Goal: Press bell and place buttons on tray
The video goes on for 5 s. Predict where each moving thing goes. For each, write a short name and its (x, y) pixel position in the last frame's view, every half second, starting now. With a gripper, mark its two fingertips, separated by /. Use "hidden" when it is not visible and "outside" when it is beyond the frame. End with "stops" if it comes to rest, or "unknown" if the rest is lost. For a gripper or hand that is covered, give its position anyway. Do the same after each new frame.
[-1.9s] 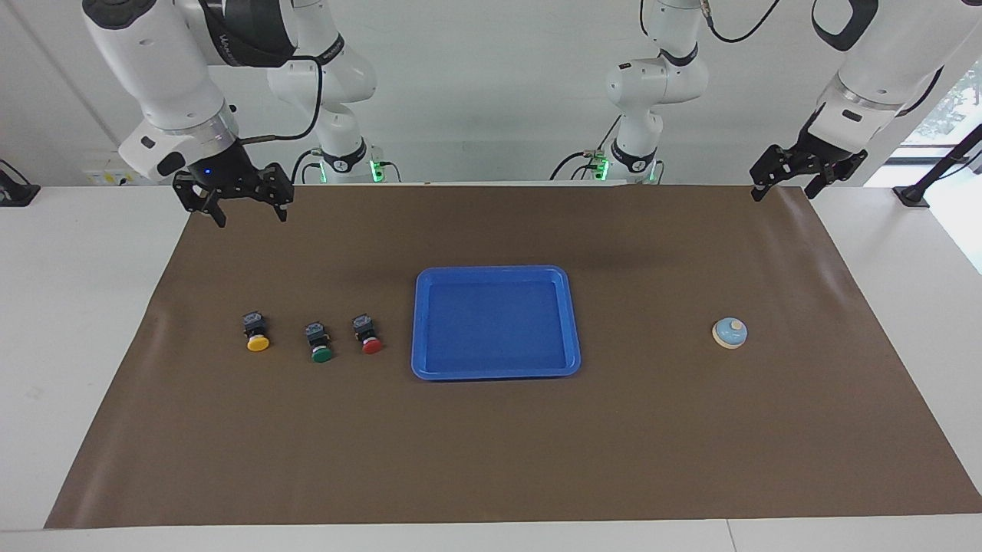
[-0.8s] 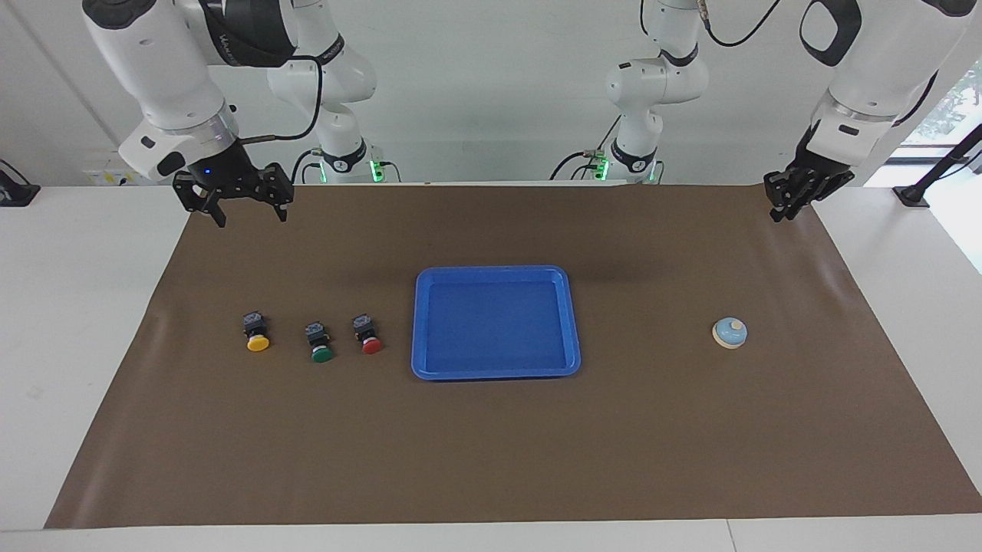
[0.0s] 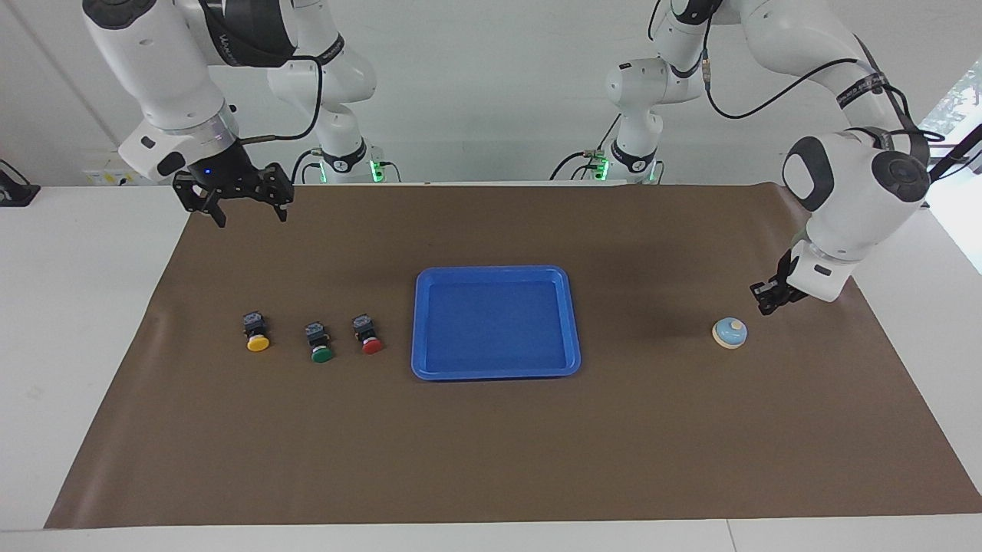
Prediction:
robot's left gripper: (766, 309)/(767, 309) (747, 323)/(747, 323) (737, 325)/(737, 325) (747, 322)/(749, 321) (765, 265)/(803, 258) (759, 206)/(807, 200) (723, 199)/(773, 196) (738, 200)/(787, 196) stops
robot's right gripper: (224, 222)/(281, 217) (224, 222)/(281, 217) (224, 222)/(281, 217) (224, 222)/(281, 217) (224, 222)/(281, 217) (224, 222)/(281, 217) (224, 222)/(281, 217) (224, 222)/(281, 217) (224, 222)/(281, 217) (225, 222)/(281, 217) (234, 256)/(289, 243)

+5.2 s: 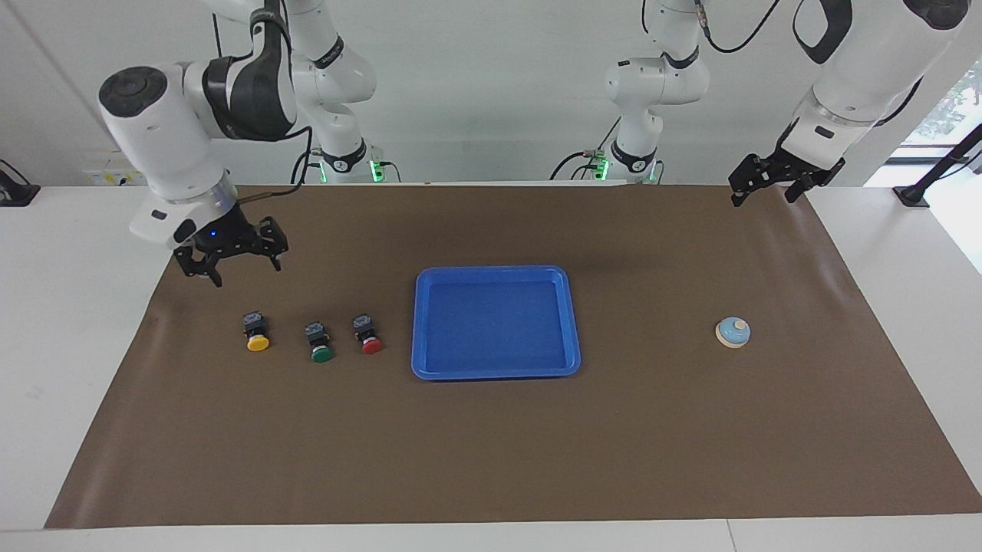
yellow push button: (256, 331) (256, 331) (257, 331) (274, 325) (359, 308) (446, 293) (458, 319) stops
robot's right gripper: (220, 282)/(275, 268) (220, 328)/(268, 315) (233, 336)/(272, 325) (256, 326)/(274, 320) (352, 307)/(372, 302) (439, 293)/(457, 292) (448, 319)/(466, 319) (437, 310)/(477, 310) (343, 334)/(387, 318) (357, 344)/(394, 324) (358, 340)/(381, 329)

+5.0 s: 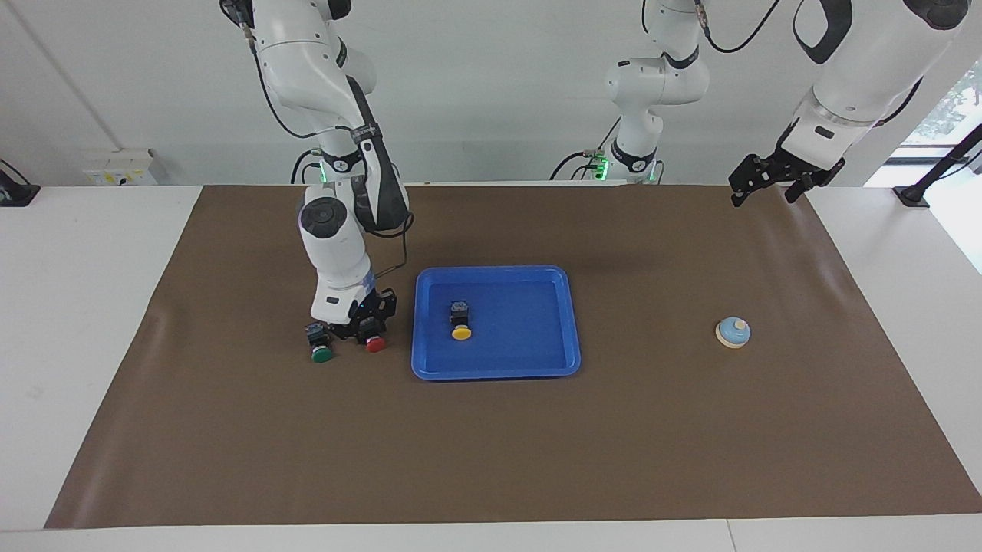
red push button: (371, 333) (373, 330) (465, 296) (506, 313) (507, 324) stops
robot's right gripper: (358, 341)/(382, 329) (360, 337)/(379, 328) (450, 296)/(470, 292) (499, 316)/(518, 316) (495, 326)/(514, 326) (493, 321)/(524, 322) (422, 332)/(468, 323) (330, 365)/(374, 344) (304, 364)/(345, 345) (302, 353)/(337, 336) (319, 346)/(336, 338)

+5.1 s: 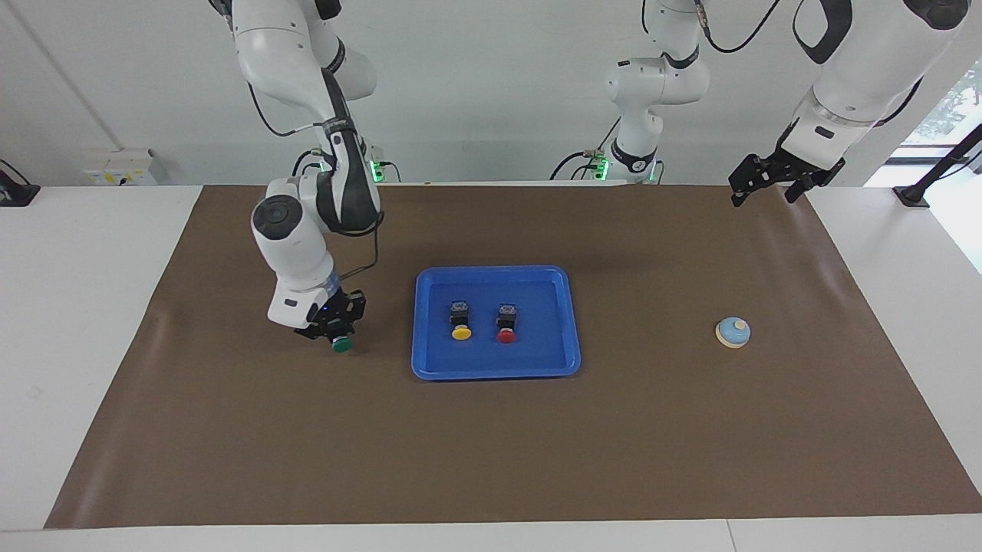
green push button: (338, 333) (460, 291) (516, 299) (545, 312) (539, 324) stops
robot's right gripper: (332, 339)/(349, 331) (455, 293)/(474, 291) (514, 306)/(532, 306) (537, 315)/(555, 315) (530, 323)/(553, 323) (504, 309)/(547, 308) (340, 264)/(394, 255) (265, 208)/(318, 201) (241, 207)/(295, 204) (223, 204)/(278, 202) (222, 208)/(278, 206)

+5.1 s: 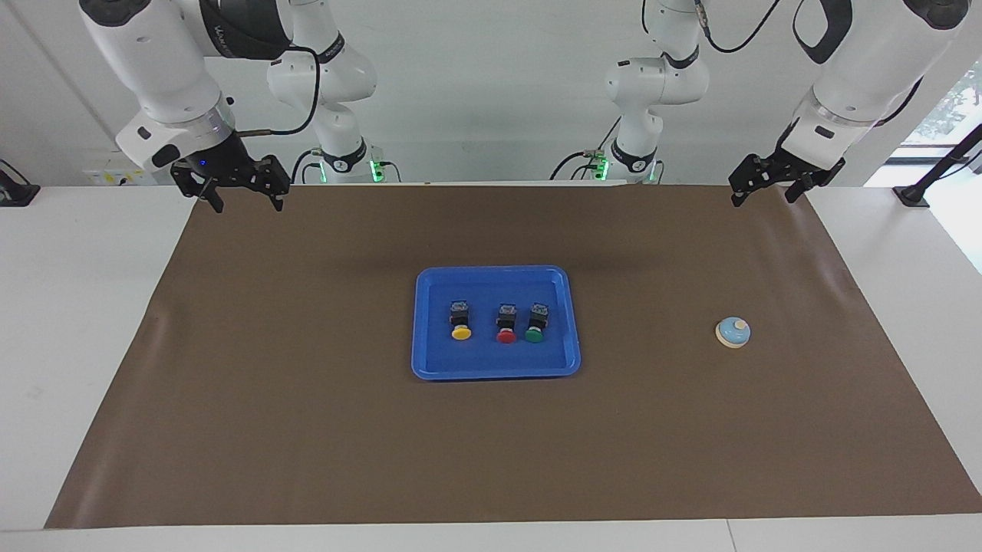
robot's left gripper: (739, 201)/(789, 197) (739, 201)/(789, 197) (739, 201)/(789, 197) (739, 201)/(789, 197) (739, 202)/(789, 197) (758, 212)/(797, 207) (771, 246)/(771, 246) (752, 310)/(752, 310) (747, 319)/(747, 319) (743, 321)/(743, 321) (739, 298)/(747, 297)

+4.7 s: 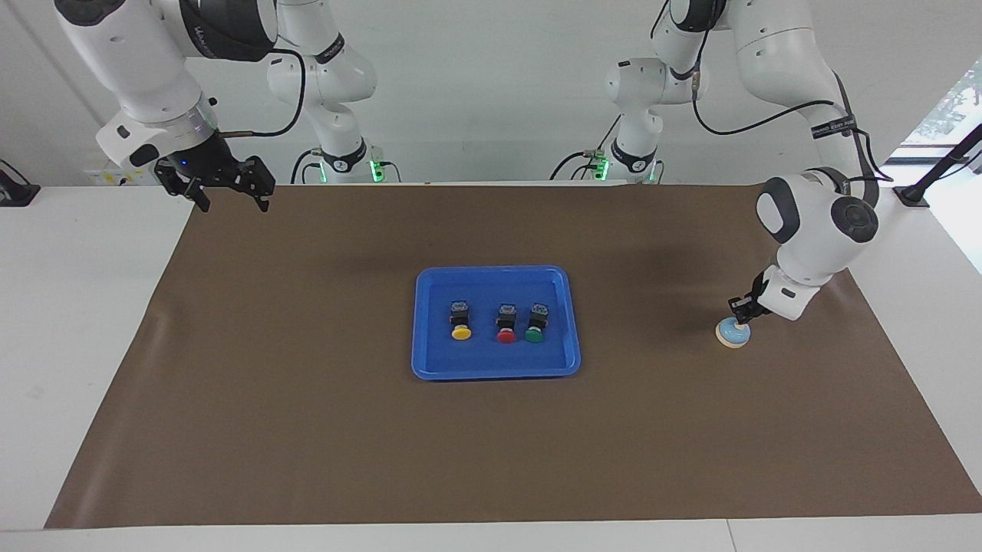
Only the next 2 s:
robot's left gripper: (743, 320)/(743, 320) (728, 264)/(752, 262) (735, 203)/(784, 203) stops

